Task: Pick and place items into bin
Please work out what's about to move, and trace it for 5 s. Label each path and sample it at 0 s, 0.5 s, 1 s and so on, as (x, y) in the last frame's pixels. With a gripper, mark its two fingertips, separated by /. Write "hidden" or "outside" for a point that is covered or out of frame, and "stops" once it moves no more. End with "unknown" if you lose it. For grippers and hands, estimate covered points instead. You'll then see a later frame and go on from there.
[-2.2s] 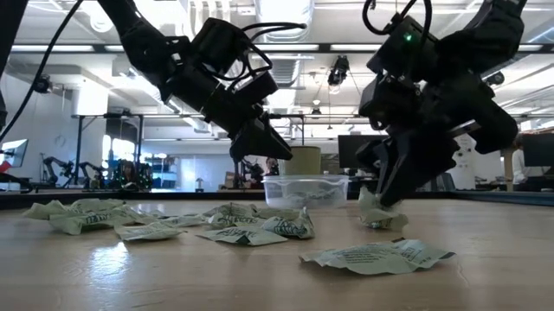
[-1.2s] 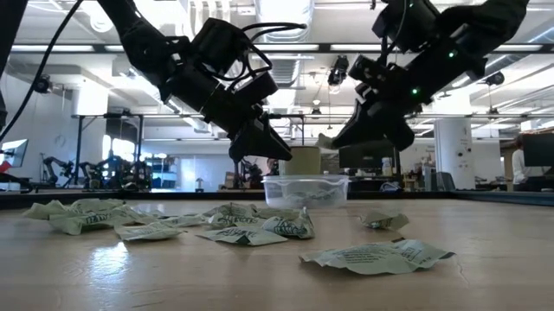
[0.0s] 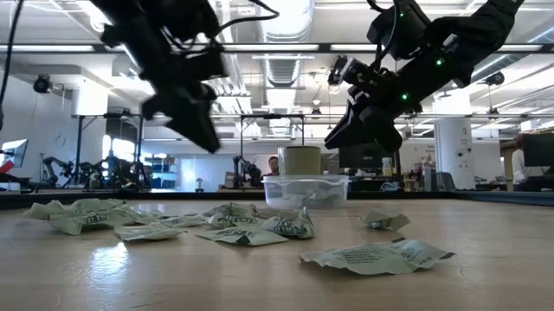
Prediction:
crumpled green wrapper: (99, 206) (99, 206) (99, 206) (99, 206) (99, 206) (107, 205) (154, 173) (232, 127) (271, 132) (293, 172) (299, 195)
robot's left gripper: (214, 148)/(210, 151) (150, 166)/(143, 167) (115, 178)/(107, 179) (102, 190)/(93, 191) (96, 205)/(86, 208) (100, 207)/(94, 210) (137, 179)/(136, 179) (244, 114)/(244, 115) (273, 142)/(273, 142) (285, 147)/(285, 149) (281, 137)/(282, 145)
robot's right gripper: (327, 147)/(327, 144) (327, 147)/(327, 144) (328, 147)/(327, 144) (328, 147)/(327, 145) (328, 147)/(327, 145) (328, 147)/(327, 145) (328, 147)/(327, 145) (328, 147)/(327, 144) (337, 134)/(336, 132) (350, 121)/(350, 120) (354, 126)/(353, 125)

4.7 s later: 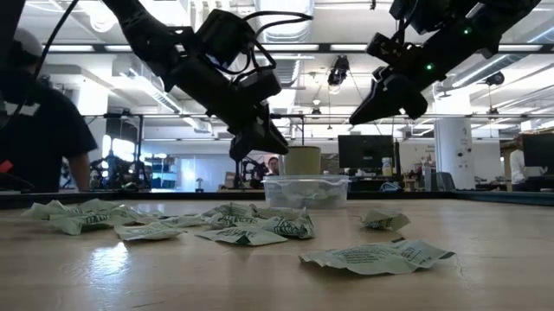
robot's left gripper: (285, 145)/(286, 151) (264, 134)/(263, 142) (229, 134)/(227, 140) (233, 131)/(232, 138) (234, 132)/(232, 138) (240, 125)/(239, 131) (239, 125)/(239, 131) (240, 125)/(239, 131) (239, 126)/(238, 133) stops
robot's right gripper: (352, 124)/(352, 122) (367, 113)/(363, 115) (477, 118)/(470, 125) outside outside outside outside outside (433, 130)/(433, 130) (366, 130)/(366, 130) (318, 143)/(318, 143)

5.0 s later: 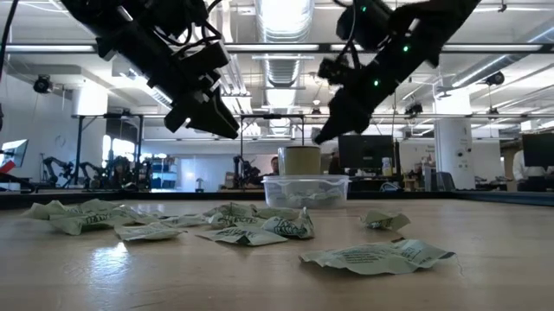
crumpled green wrapper: (319, 136) (313, 163) (308, 190) stops
crumpled green wrapper: (176, 219) (176, 219) (176, 219) (176, 219) (176, 219) (177, 216) (177, 216) (193, 198) (232, 159) (276, 121) (285, 145)
robot's left gripper: (237, 128)/(236, 135) (238, 127)/(237, 134) (237, 128)/(236, 134) (177, 168)/(171, 173) (173, 176)/(162, 177) (179, 204)/(167, 206) (176, 216)/(163, 219) (170, 217)/(169, 217) (250, 143)/(250, 143) (274, 126)/(274, 127) (280, 122)/(281, 123)
robot's right gripper: (318, 143)/(318, 143) (313, 169)/(313, 169) (310, 164)/(311, 161) (318, 140)/(317, 137) (324, 137)/(323, 135) (324, 137)/(323, 136) (324, 137)/(323, 136) (324, 137)/(323, 136) (324, 136)/(324, 135) (358, 127)/(358, 127) (399, 123)/(398, 124)

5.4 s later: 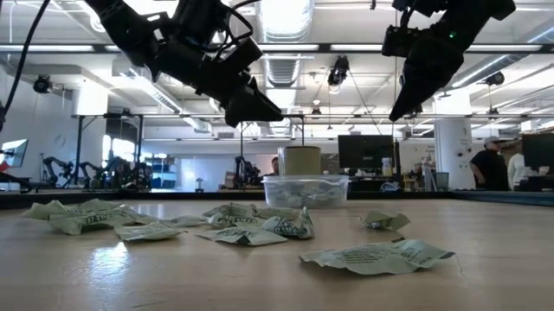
robot's left gripper: (279, 114)/(281, 119) (269, 131)/(269, 138) (257, 148)/(256, 155) (257, 149)/(256, 157) (263, 142)/(262, 150) (252, 155)/(252, 162) (246, 162)/(247, 168) stops
robot's right gripper: (392, 120)/(392, 120) (408, 131)/(407, 132) (462, 106)/(459, 112) outside outside outside outside outside outside outside outside

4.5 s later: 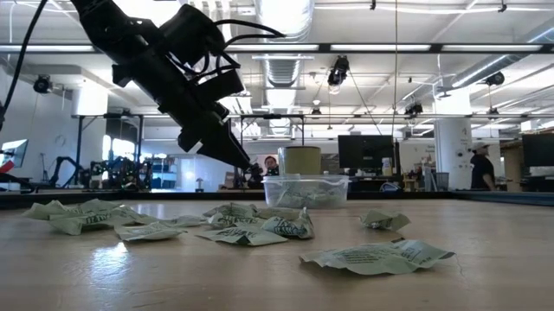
crumpled green wrapper: hidden hidden hidden hidden hidden (355, 127) (327, 131) (321, 149) (313, 173) (317, 178) (317, 178)
robot's left gripper: (247, 161)/(247, 167) (246, 163)/(246, 168) (247, 162)/(247, 167) (247, 162)/(247, 167) (247, 162)/(247, 167) (240, 169)/(239, 175) (228, 161)/(226, 166) (220, 141)/(218, 143) (215, 135)/(213, 135) (141, 145)/(134, 143) (105, 171)/(103, 169)
robot's right gripper: outside outside outside (484, 142)/(484, 142) (379, 145)/(379, 145) (352, 120)/(352, 120) (326, 135)/(326, 135) (323, 144)/(324, 145) (322, 145)/(326, 146) (340, 163)/(339, 163) (343, 133)/(339, 135)

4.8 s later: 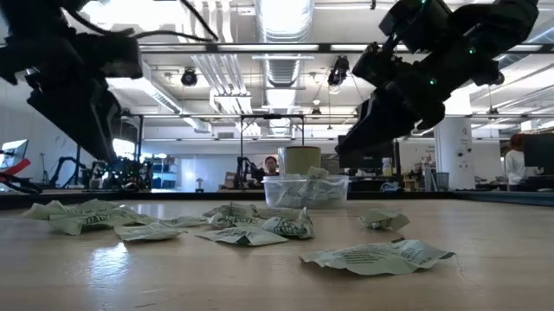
crumpled green wrapper: (97, 208) (97, 208) (96, 209) (96, 209) (127, 187) (226, 129) (276, 134) (295, 146) (296, 169) (295, 183) (295, 183)
robot's left gripper: (113, 159)/(107, 157) (95, 181)/(96, 181) (100, 197)/(101, 200) (97, 211)/(96, 215) (118, 197)/(118, 198) (246, 119)/(247, 119) (277, 141)/(277, 142) (299, 144)/(299, 145) (299, 145)/(304, 147) (266, 146)/(269, 149) (207, 150)/(204, 151)
robot's right gripper: (340, 151)/(338, 151) (355, 105)/(349, 109) (367, 80)/(359, 86) (368, 83)/(360, 89) (368, 84)/(361, 89) (367, 85)/(361, 89) (373, 95)/(367, 98) (371, 93)/(366, 96) (372, 94)/(367, 98) (382, 126)/(372, 132) (362, 167)/(348, 177)

